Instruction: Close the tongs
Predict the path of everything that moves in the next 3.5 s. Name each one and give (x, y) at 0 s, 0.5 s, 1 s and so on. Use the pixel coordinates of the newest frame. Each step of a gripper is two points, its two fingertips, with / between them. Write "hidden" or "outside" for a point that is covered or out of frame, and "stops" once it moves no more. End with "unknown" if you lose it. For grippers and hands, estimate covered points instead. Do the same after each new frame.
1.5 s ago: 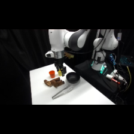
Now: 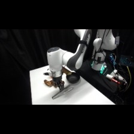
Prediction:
robot gripper: (58, 86)/(61, 91) (59, 88)/(62, 93) (60, 90)/(63, 94) (61, 92)/(63, 95) (61, 93)/(63, 95) (60, 91)/(63, 95) (60, 89)/(64, 94) (59, 87)/(64, 92)

